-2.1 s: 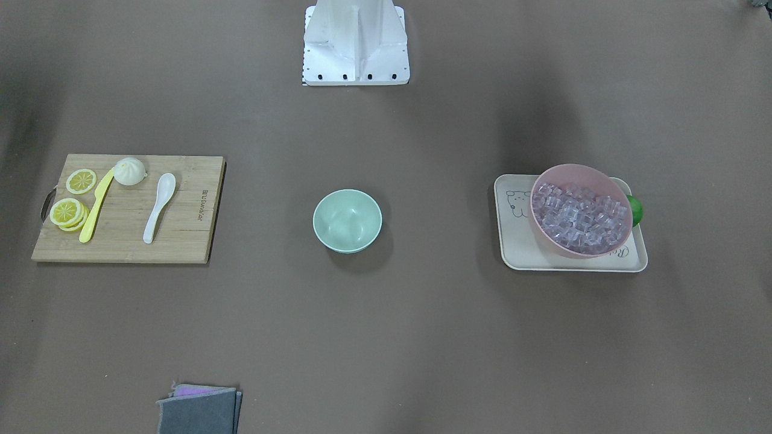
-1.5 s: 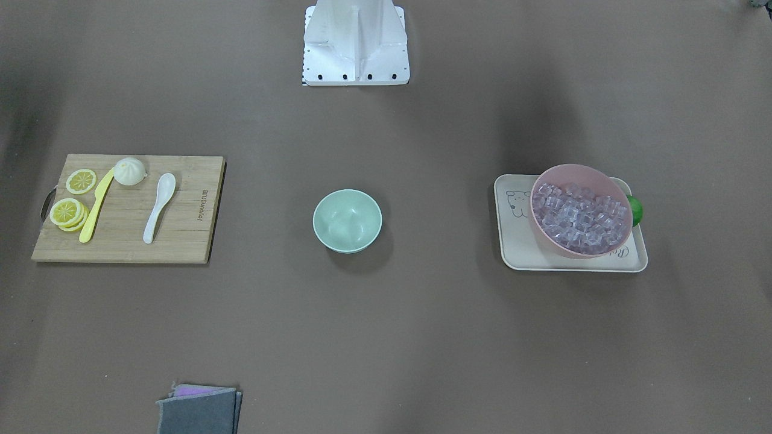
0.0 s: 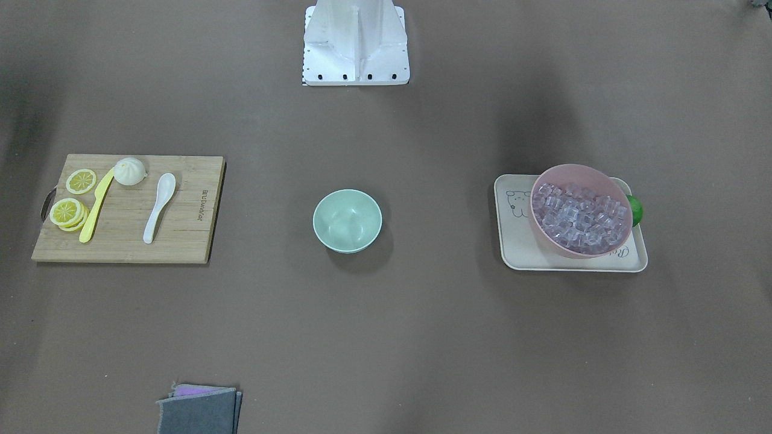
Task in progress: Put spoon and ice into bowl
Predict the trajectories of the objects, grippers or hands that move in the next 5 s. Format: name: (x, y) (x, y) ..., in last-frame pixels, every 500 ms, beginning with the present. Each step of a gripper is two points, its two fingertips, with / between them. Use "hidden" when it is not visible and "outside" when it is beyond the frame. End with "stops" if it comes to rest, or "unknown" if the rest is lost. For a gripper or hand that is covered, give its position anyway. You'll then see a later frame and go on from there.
white spoon: (159, 206) (159, 206) (159, 206) (159, 206) (159, 206) (159, 206) (159, 206) (161, 205) (163, 204) (186, 207) (234, 214)
robot's left gripper: outside outside outside outside/(737, 154) (723, 187)/(677, 180) (708, 199)/(662, 192) (709, 200)/(662, 193) (709, 200)/(662, 193) (709, 200)/(662, 193) (704, 204)/(656, 199) (664, 201)/(621, 204)
robot's right gripper: outside outside outside (13, 192)/outside (106, 213)/(66, 220) (167, 222)/(133, 224) (173, 222)/(146, 223) (163, 221)/(145, 222) (162, 220)/(155, 220) (181, 224)/(174, 224) (226, 228)/(219, 227)

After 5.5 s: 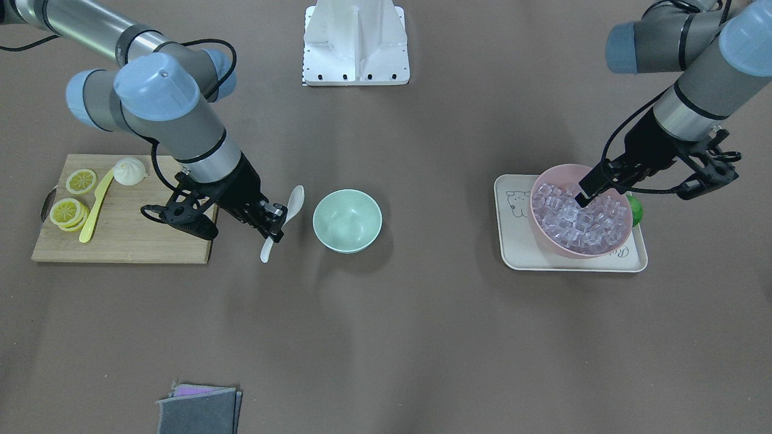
white spoon: (285, 221) (307, 230) (328, 240) (341, 237) stops
robot's left gripper: (616, 191)/(580, 202) (609, 182)/(579, 199) (605, 185)/(580, 205) (595, 181)/(571, 201) (584, 184)/(561, 202) (577, 192)/(556, 208) (577, 198)/(555, 214) (572, 204)/(559, 212) (565, 208)/(565, 208) (572, 203)/(557, 212) (580, 199)/(554, 216)
robot's right gripper: (280, 240)/(273, 238) (316, 258)/(310, 255) (326, 260)/(319, 257) (328, 265)/(309, 257) (285, 255)/(247, 240) (212, 236)/(175, 224) (167, 223)/(129, 213) (161, 222)/(123, 212) (159, 223)/(121, 213) (129, 221)/(91, 211) (88, 211)/(49, 203)

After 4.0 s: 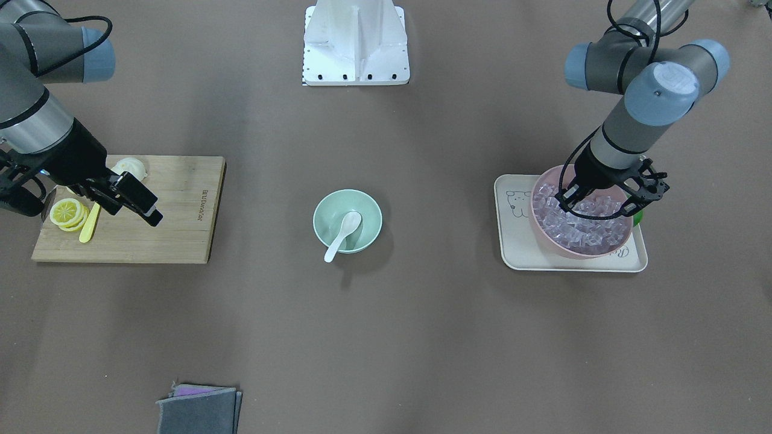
clear ice cube: (561, 216) (561, 216) (561, 216) (561, 216) (558, 217) (519, 216) (480, 216) (411, 212) (374, 214) (364, 222) (356, 229)
robot's left gripper: (565, 208)/(565, 208) (572, 203)/(557, 212) (580, 199)/(554, 216) (580, 202)/(557, 217) (577, 206)/(562, 217) (568, 207)/(558, 214) (492, 208)/(480, 213) (410, 210)/(396, 213) (370, 208)/(351, 210) (428, 215)/(384, 212) (560, 231)/(513, 223)
robot's right gripper: (159, 223)/(121, 213) (129, 221)/(91, 211) (88, 211)/(49, 203) (83, 210)/(44, 201) (82, 210)/(43, 201) (79, 210)/(41, 201) (44, 202)/(4, 195) outside outside outside outside

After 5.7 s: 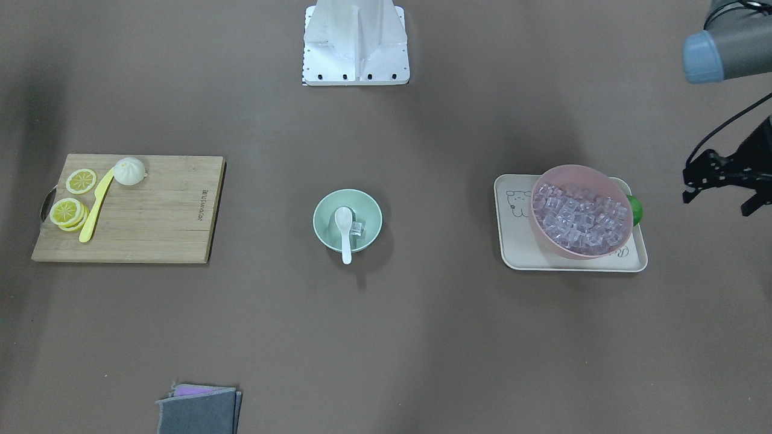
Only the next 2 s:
robot's left gripper: (744, 211)/(690, 199) outside/(742, 166) outside/(732, 141) outside/(746, 137) outside/(744, 133)

